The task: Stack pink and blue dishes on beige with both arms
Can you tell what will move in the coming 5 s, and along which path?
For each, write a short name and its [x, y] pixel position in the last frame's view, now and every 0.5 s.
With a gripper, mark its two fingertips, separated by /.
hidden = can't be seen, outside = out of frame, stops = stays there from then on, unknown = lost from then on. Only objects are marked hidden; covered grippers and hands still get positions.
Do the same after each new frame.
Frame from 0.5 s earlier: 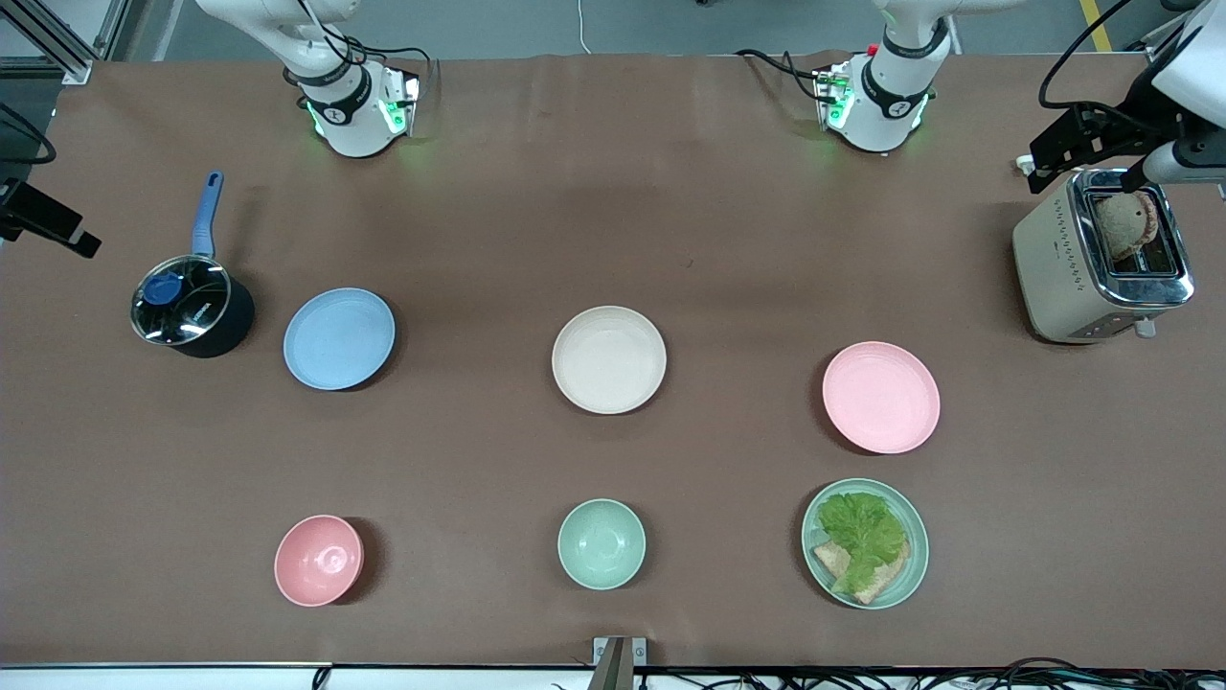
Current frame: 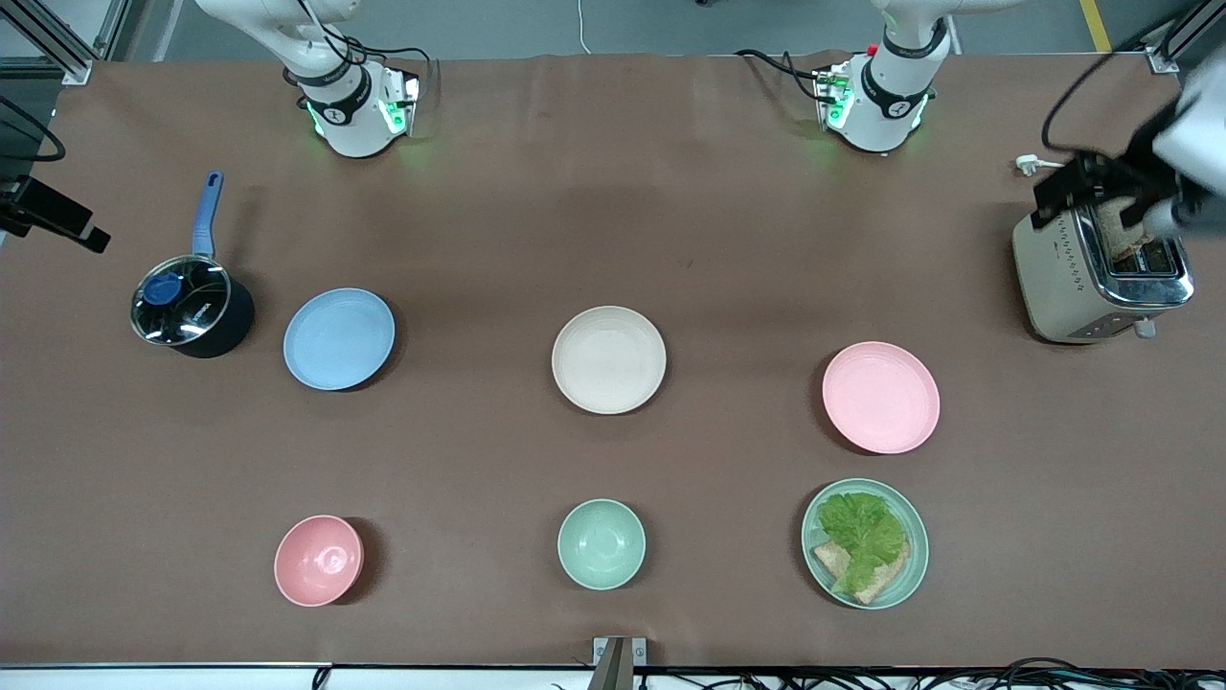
pink plate: [881, 397] [881, 397] [881, 397] [878, 397] [857, 399] [710, 348] [649, 336] [617, 340] [609, 357] stops
blue plate: [339, 337] [339, 337] [339, 337] [339, 337] [339, 337] [339, 337] [345, 340] [330, 340] [314, 343] [452, 373] [573, 361]
robot's left gripper: [1037, 224]/[1118, 223] [1024, 363]/[1088, 365] [946, 399]/[994, 401] [919, 404]/[938, 405] [914, 408]/[918, 408] [770, 353]/[773, 353] [677, 321]/[680, 321] [665, 336]/[669, 336] [676, 374]/[704, 371] [857, 373]/[927, 361] [1000, 305]/[1088, 302]
robot's right gripper: [33, 231]/[104, 245] [39, 229]/[113, 241] [149, 326]/[210, 332] [217, 369]/[267, 364] [247, 374]/[284, 361] [280, 366]/[306, 356] [297, 362]/[307, 358] [285, 355]/[287, 354] [246, 350]/[249, 350] [394, 370]/[397, 371] [518, 353]/[521, 354]

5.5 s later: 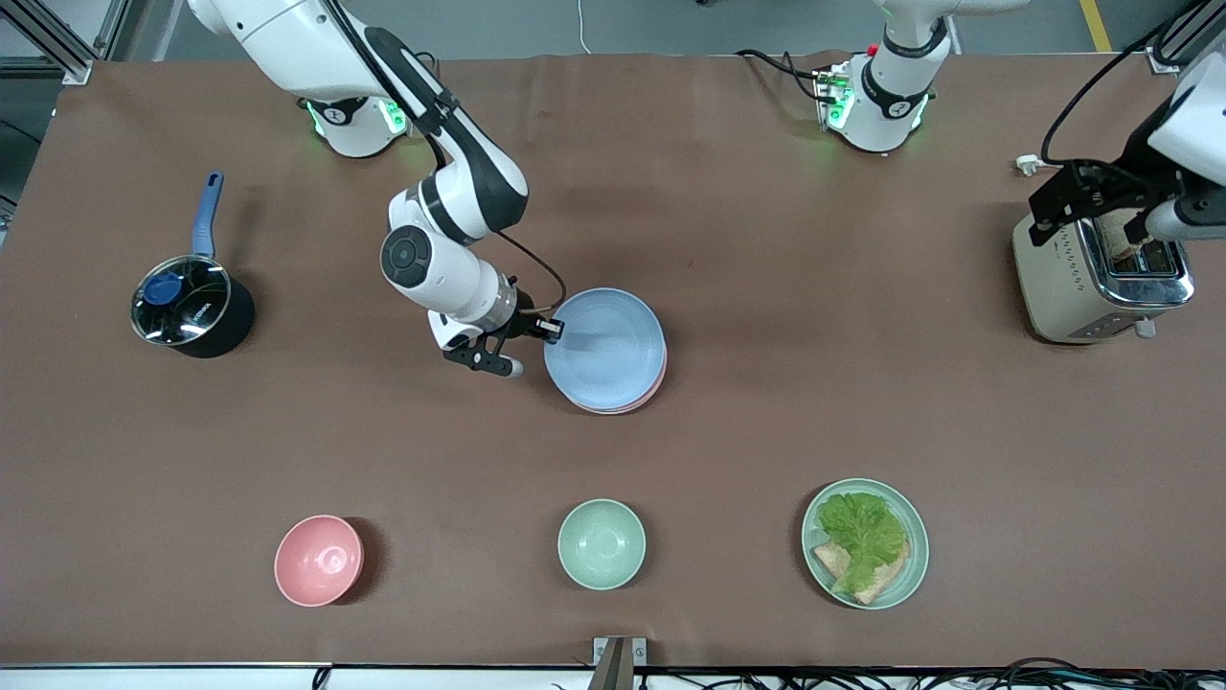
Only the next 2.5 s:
robot's left gripper: [1035, 241]/[1123, 238] [1027, 218]/[1113, 218] [1026, 215]/[1111, 216] [1035, 216]/[1123, 218] [1042, 215]/[1131, 217] [1054, 214]/[1142, 216]
robot's right gripper: [552, 338]/[555, 338] [550, 335]/[555, 336] [524, 341]/[555, 349] [348, 315]/[408, 328] [118, 282]/[188, 303] [18, 223]/[94, 235]

